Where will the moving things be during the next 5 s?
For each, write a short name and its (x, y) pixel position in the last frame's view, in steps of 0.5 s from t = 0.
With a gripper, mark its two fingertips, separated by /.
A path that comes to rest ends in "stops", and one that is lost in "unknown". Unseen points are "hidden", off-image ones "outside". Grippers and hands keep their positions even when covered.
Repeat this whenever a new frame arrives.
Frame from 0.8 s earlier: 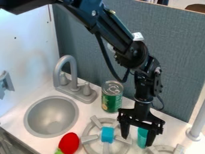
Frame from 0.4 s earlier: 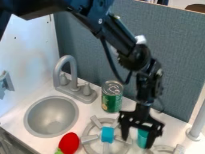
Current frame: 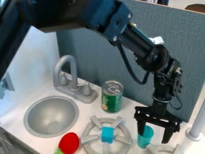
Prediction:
teal plastic cup: (145, 137) (145, 137) (145, 137) (145, 137) (146, 135) (143, 138) (154, 145) (164, 152) (171, 153) (171, 153) (173, 153)
black robot gripper: (141, 135)/(164, 143) (141, 134)/(163, 143) (142, 135)/(164, 144) (144, 136)/(164, 144) (149, 136)/(160, 141) (148, 140)/(153, 143) (159, 148)/(164, 151) (169, 153)/(174, 153) (176, 153)/(181, 153) (176, 153)/(182, 153) (177, 153)/(185, 153)

